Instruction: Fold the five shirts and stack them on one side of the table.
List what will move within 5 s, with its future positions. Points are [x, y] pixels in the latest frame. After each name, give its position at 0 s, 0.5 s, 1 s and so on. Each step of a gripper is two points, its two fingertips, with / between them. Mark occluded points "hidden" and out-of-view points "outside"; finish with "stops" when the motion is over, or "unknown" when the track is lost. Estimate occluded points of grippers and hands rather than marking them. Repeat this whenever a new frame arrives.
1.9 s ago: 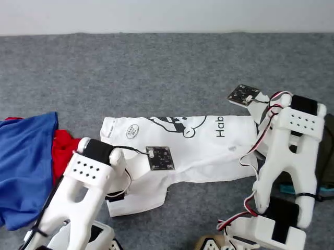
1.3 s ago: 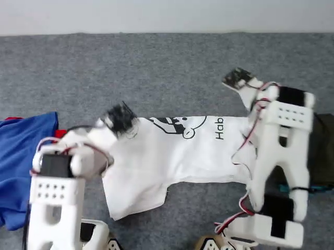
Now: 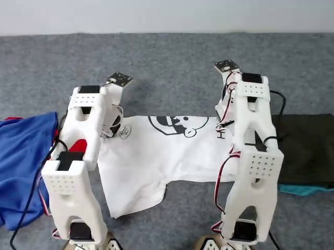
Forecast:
left gripper: [109, 141]/[103, 137] [105, 144]/[100, 141] [102, 148]/[97, 144] [93, 153]/[87, 149] [61, 160]/[54, 158] [30, 168]/[21, 166] [23, 169]/[14, 167] stops
right gripper: [234, 135]/[224, 131] [234, 148]/[225, 146] [235, 162]/[226, 160] [228, 173]/[220, 173] [196, 173]/[189, 179] [165, 174]/[158, 186] [156, 180]/[150, 190] [158, 190]/[153, 198] [153, 190]/[148, 201] [161, 194]/[157, 211] [160, 202]/[157, 212]

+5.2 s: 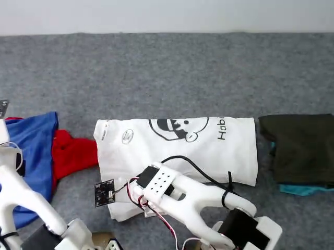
right gripper: [159, 206]/[157, 211] [155, 203]/[153, 208] [153, 180]/[151, 184] [152, 157]/[149, 161] [161, 152]/[157, 156] [166, 156]/[162, 160] [171, 160]/[166, 165] [168, 166]/[159, 173] [169, 201]/[162, 215] [165, 201]/[162, 209] [162, 190]/[160, 195]

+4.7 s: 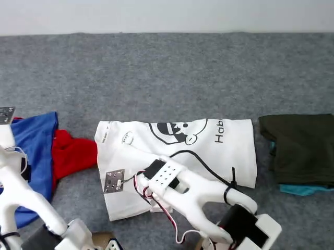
white printed T-shirt: [168, 160] [169, 157] [170, 155] stops
left gripper: [28, 171]/[19, 170] [27, 170]/[18, 169] [26, 170]/[18, 169] [32, 168]/[23, 167] [49, 164]/[40, 164] [72, 166]/[62, 166] [94, 168]/[85, 169] [73, 181]/[65, 185] [69, 182]/[62, 186] [65, 183]/[58, 187] [65, 183]/[58, 187]
right gripper: [163, 201]/[161, 206] [162, 183]/[159, 188] [160, 166]/[157, 170] [161, 153]/[157, 157] [165, 151]/[161, 155] [170, 157]/[167, 161] [176, 163]/[173, 167] [183, 158]/[173, 167] [165, 168]/[158, 179] [148, 178]/[142, 191] [139, 181]/[137, 193]

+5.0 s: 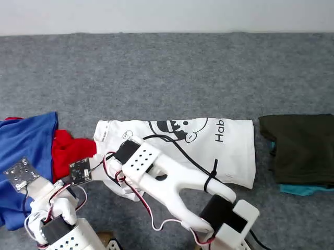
right gripper: [139, 181]/[137, 193] [140, 164]/[139, 169] [135, 146]/[133, 151] [135, 137]/[133, 141] [139, 139]/[135, 145] [146, 149]/[139, 158] [148, 168]/[142, 181] [149, 190]/[146, 202] [141, 198]/[140, 205] [143, 176]/[141, 181] [142, 161]/[140, 166]

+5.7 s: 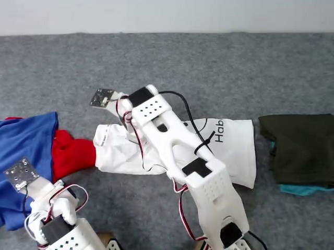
right gripper: [140, 140]/[137, 144] [127, 150]/[123, 157] [118, 153]/[114, 162] [127, 132]/[122, 141] [122, 129]/[117, 138] [116, 127]/[112, 134] [111, 131]/[106, 138] [130, 132]/[126, 138] [129, 137]/[124, 143] [128, 153]/[123, 159] [122, 159]/[118, 166]

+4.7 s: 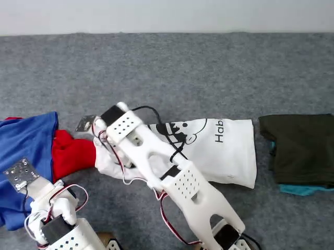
left gripper: [65, 183]/[58, 188] [65, 183]/[58, 188] [65, 183]/[58, 188] [65, 183]/[58, 188] [65, 183]/[58, 188] [65, 183]/[58, 188] [65, 183]/[58, 188] [68, 172]/[59, 175] [65, 165]/[56, 168] stops
right gripper: [128, 160]/[124, 166] [118, 158]/[114, 166] [117, 155]/[113, 162] [143, 159]/[138, 164] [171, 157]/[165, 161] [179, 139]/[172, 143] [217, 143]/[206, 146] [244, 153]/[229, 154] [250, 154]/[236, 154] [246, 152]/[238, 152] [237, 146]/[233, 146]

